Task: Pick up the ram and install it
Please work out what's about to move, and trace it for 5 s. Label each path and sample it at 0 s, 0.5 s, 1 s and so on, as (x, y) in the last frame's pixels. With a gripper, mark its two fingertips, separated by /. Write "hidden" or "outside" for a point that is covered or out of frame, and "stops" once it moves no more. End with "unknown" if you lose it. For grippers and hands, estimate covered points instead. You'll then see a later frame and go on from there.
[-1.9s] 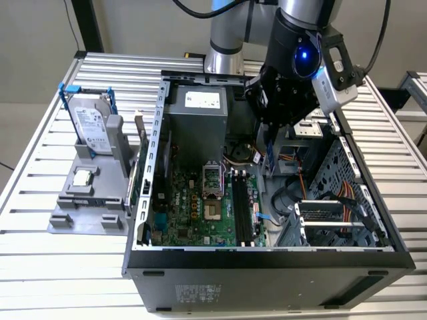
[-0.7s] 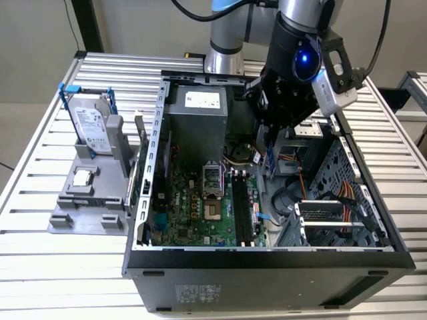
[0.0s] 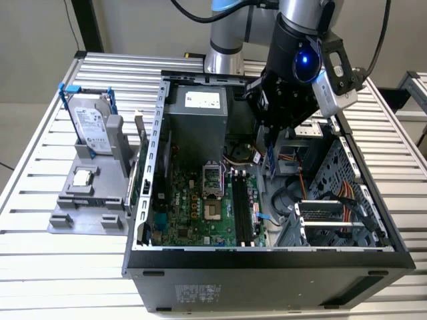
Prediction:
blue RAM stick: (270, 153) (271, 153) (271, 154) (271, 155) (271, 156) (271, 158) (271, 160) (271, 162) stops
black robot gripper: (268, 147)/(272, 147) (268, 148)/(273, 148) (268, 149)/(273, 149) (268, 149)/(273, 149) (268, 151)/(273, 151) (268, 153)/(273, 153) (268, 155)/(273, 155) (268, 156)/(273, 156) stops

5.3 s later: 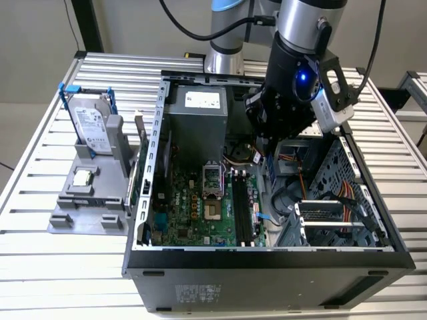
blue RAM stick: (270, 165) (270, 166) (270, 168) (269, 169) (269, 170) (268, 171) (268, 173) (267, 174) (267, 175) (266, 177) (265, 178)
black robot gripper: (268, 159)/(272, 159) (268, 160)/(272, 160) (267, 162)/(272, 162) (266, 163)/(271, 163) (266, 165)/(271, 165) (265, 166)/(270, 166) (265, 167)/(270, 167) (265, 168)/(269, 168) (264, 170)/(269, 170) stops

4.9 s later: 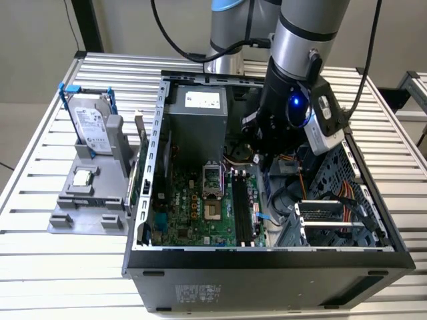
blue RAM stick: (266, 178) (265, 179) (265, 181) (264, 182) (264, 184) (263, 186) (262, 187) (262, 188) (261, 190) stops
black robot gripper: (264, 173)/(268, 173) (263, 174)/(267, 174) (262, 175)/(267, 175) (261, 177)/(266, 177) (261, 179)/(266, 179) (260, 180)/(265, 180) (260, 182)/(265, 182) (260, 183)/(264, 183) (259, 184)/(264, 184) stops

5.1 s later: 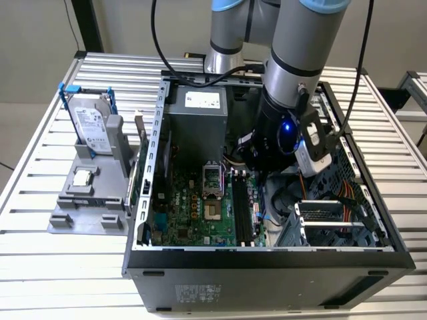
blue RAM stick: (261, 192) (260, 193) (260, 194) (259, 196) (258, 198) (258, 199) (258, 200) stops
black robot gripper: (259, 187)/(264, 187) (258, 188)/(263, 188) (258, 189)/(262, 189) (257, 191)/(262, 191) (256, 193)/(261, 193) (256, 194)/(260, 194) (256, 195)/(260, 195) stops

